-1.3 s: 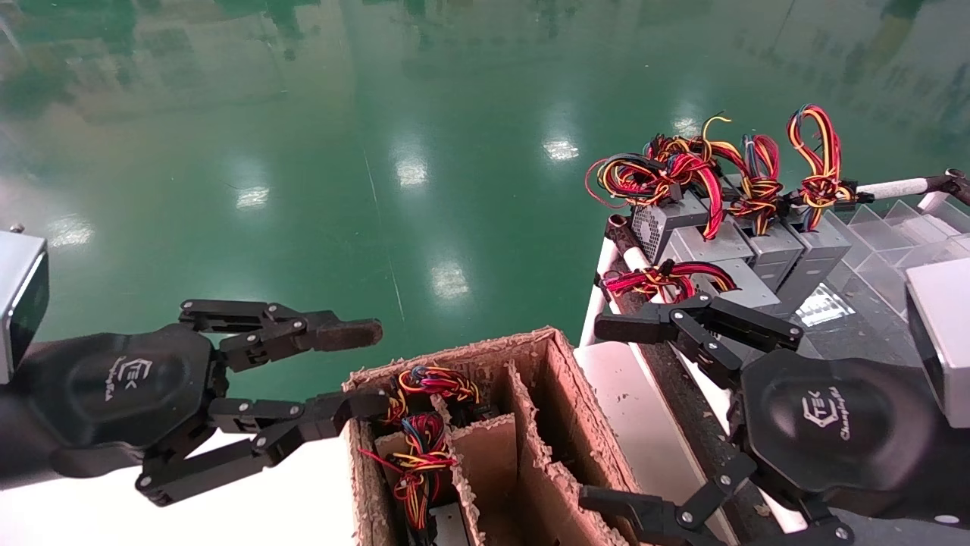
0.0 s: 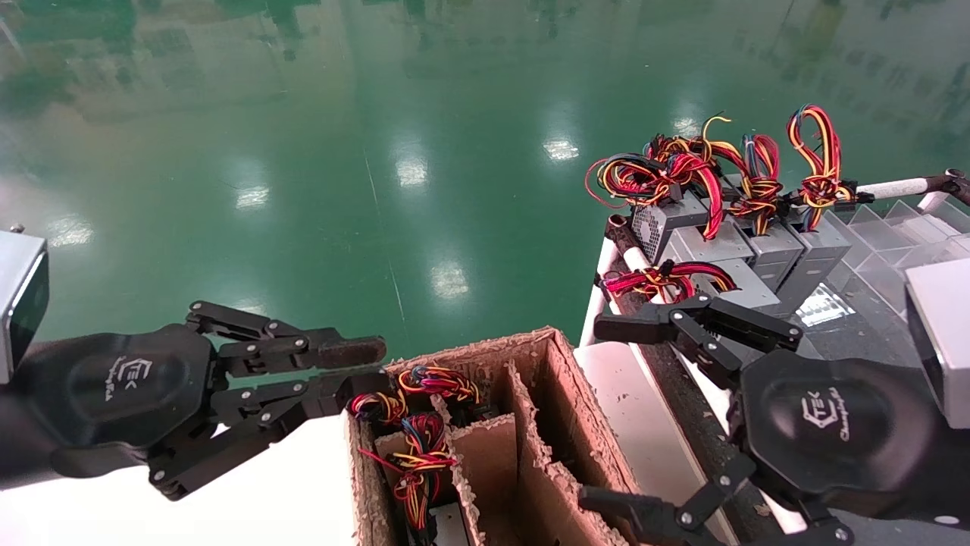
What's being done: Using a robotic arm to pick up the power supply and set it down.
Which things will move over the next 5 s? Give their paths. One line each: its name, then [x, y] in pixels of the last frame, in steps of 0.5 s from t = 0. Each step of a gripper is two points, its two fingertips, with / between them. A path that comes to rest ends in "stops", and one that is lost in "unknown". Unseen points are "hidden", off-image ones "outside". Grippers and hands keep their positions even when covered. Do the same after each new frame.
grey power supply with bundled cables: [476, 420] [476, 420] [476, 420] [476, 420] [476, 420] [478, 416] [486, 394] [551, 299] [726, 188] [865, 221] [866, 272]
robot's left gripper: [388, 367]/[388, 353] [385, 391]/[383, 333] [371, 426]/[369, 308] [359, 445]/[358, 297] stops
robot's right gripper: [585, 483]/[595, 354] [519, 397]/[545, 320] [449, 402]/[475, 339] [441, 417]/[462, 355] [432, 406]/[449, 362] [427, 394]/[434, 377] [437, 339]/[440, 331] [530, 182]/[535, 174] outside outside [912, 141]/[921, 135]

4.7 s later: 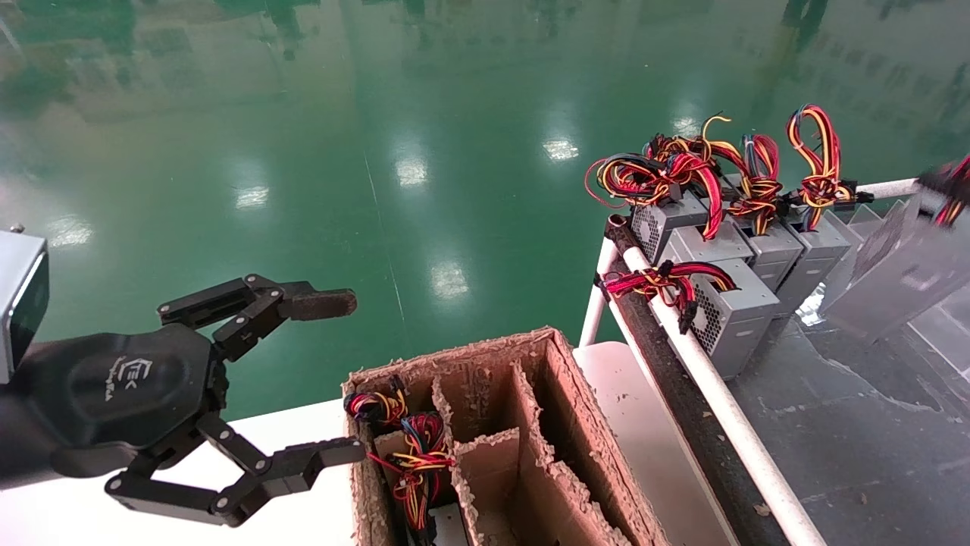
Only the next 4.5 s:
grey power supply with bundled cables: [897, 265] [846, 276] [794, 286] [783, 294] [780, 300] stops
robot's right gripper: outside [864, 154]/[871, 148] [794, 167]/[800, 162] [776, 178]/[783, 171] [774, 180]/[793, 164] [764, 179]/[801, 144] [726, 207]/[768, 154] [677, 262]/[710, 193] [621, 370]/[641, 272] [584, 504]/[591, 364]

